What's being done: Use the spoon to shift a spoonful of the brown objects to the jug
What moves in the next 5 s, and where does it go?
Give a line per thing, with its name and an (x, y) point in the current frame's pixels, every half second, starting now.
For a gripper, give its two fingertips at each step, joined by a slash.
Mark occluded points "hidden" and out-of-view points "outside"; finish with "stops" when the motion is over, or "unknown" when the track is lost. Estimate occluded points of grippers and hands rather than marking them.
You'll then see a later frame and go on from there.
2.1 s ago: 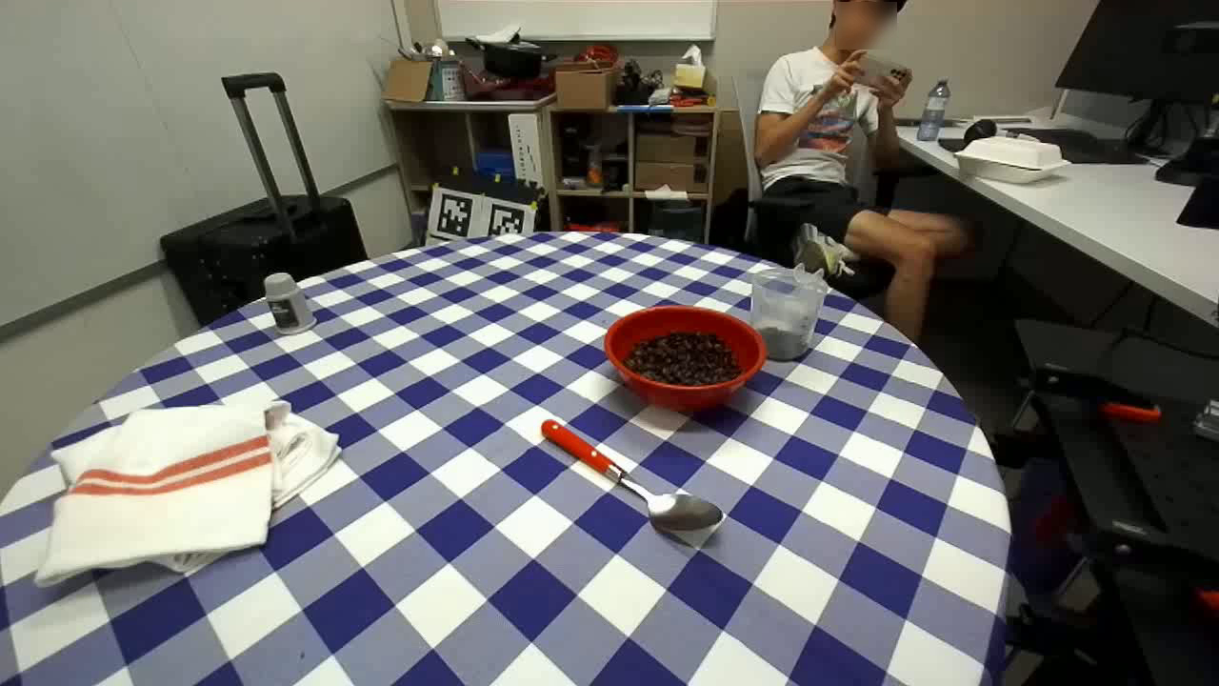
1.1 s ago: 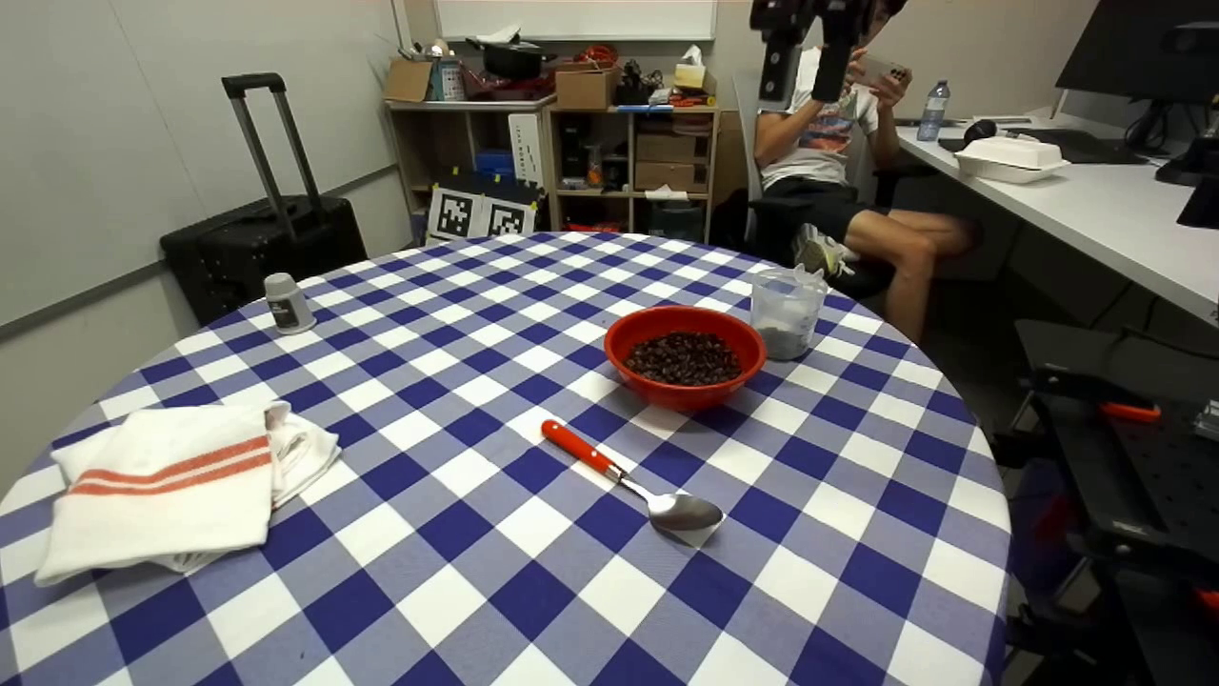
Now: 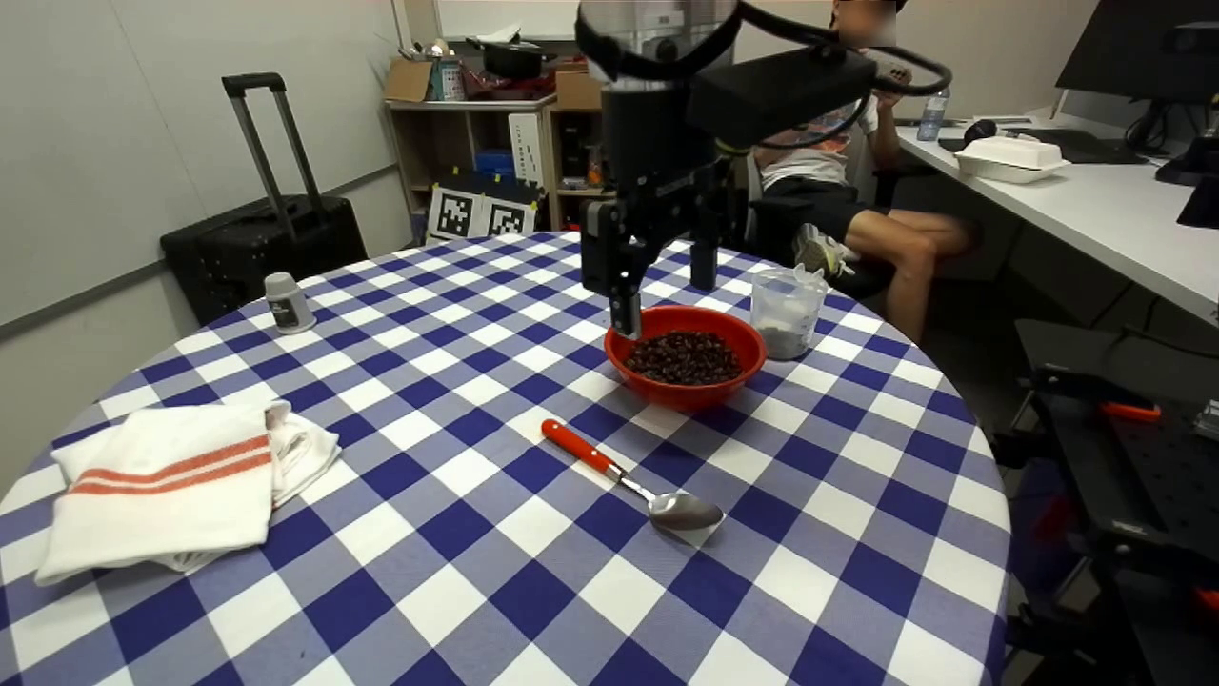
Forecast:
spoon with red handle: (634, 480) (634, 480) (634, 480) (634, 480) (633, 481) (627, 483) (628, 450) (604, 386) (611, 321) (636, 296) (651, 292)
gripper: (697, 291)/(629, 335) (622, 333)/(544, 374) (606, 376)/(529, 420) (600, 404)/(527, 446) (575, 425)/(543, 443) (565, 427)/(549, 436) (561, 401)/(547, 410) (532, 342)/(516, 348) (537, 262)/(521, 266) (585, 238)/(572, 244) (608, 225)/(595, 232)

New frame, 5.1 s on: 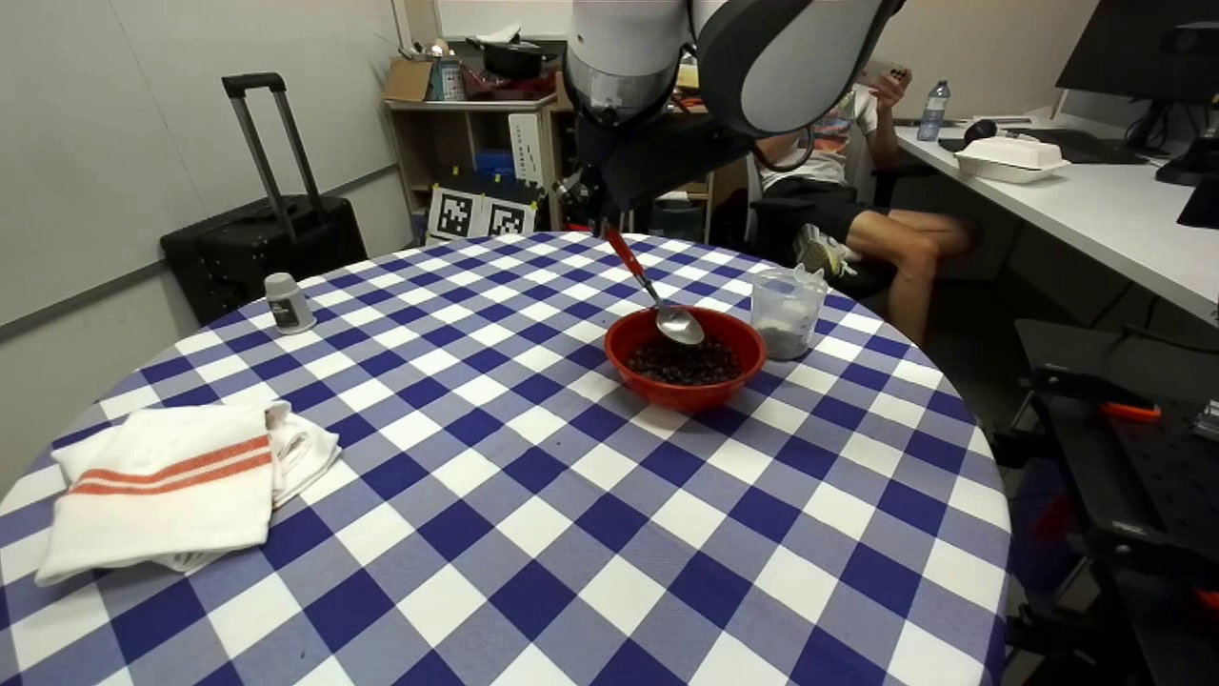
spoon with red handle: (653, 292) (662, 321) (653, 330) (654, 329) (656, 328) (665, 326) (673, 326) (669, 314) (673, 289) (681, 259) (714, 252)
gripper: (609, 228)/(597, 234) (618, 254)/(605, 260) (614, 265)/(600, 271) (615, 271)/(600, 276) (625, 265)/(611, 269) (634, 258)/(619, 262) (641, 267)/(627, 271) (636, 256)/(622, 259) (635, 235)/(621, 238) (650, 207)/(636, 210) (687, 208)/(674, 211)

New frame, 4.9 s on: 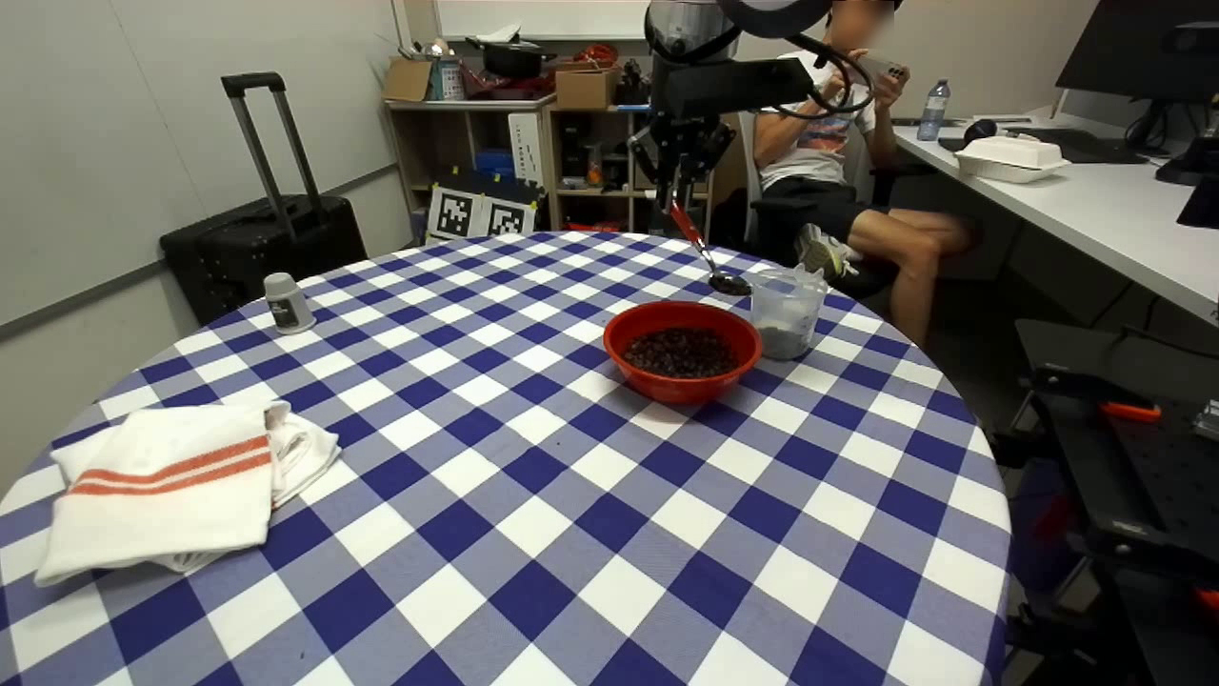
spoon with red handle: (707, 253) (734, 246) (762, 248) (779, 239) (779, 223) (771, 220) (771, 220) (773, 222) (773, 227) (769, 231) (775, 259)
gripper: (678, 207)/(665, 210) (706, 201)/(693, 203) (733, 203)/(720, 206) (756, 193)/(743, 195) (760, 170)/(747, 172) (755, 159)/(741, 160) (753, 163)/(739, 165) (759, 155)/(744, 157) (765, 143)/(749, 145) (774, 133)/(758, 135) (743, 159)/(727, 159)

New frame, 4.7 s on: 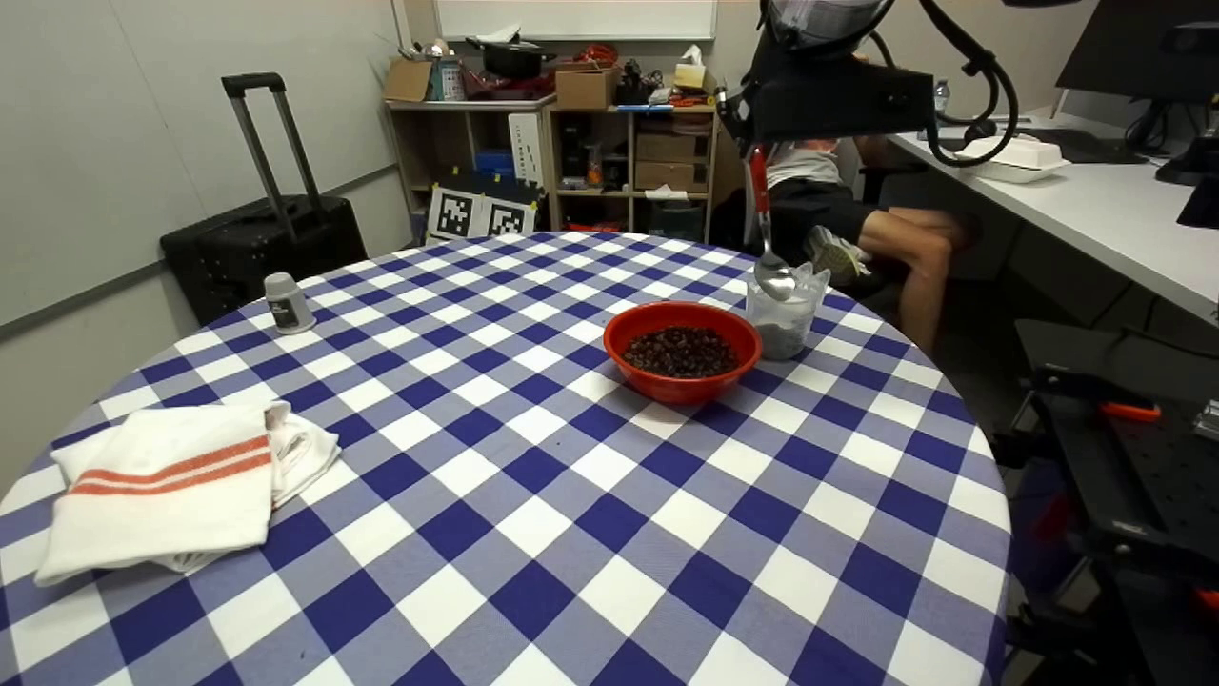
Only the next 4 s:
spoon with red handle: (768, 232) (782, 282) (796, 331) (791, 379) (752, 439) (726, 500) (715, 513) stops
gripper: (758, 155)/(743, 156) (734, 172)/(719, 172) (691, 243)/(675, 246) (662, 284)/(648, 293) (642, 370)/(628, 382) (622, 441)/(609, 455) (617, 459)/(598, 476) (654, 411)/(601, 458) (772, 304)/(718, 341)

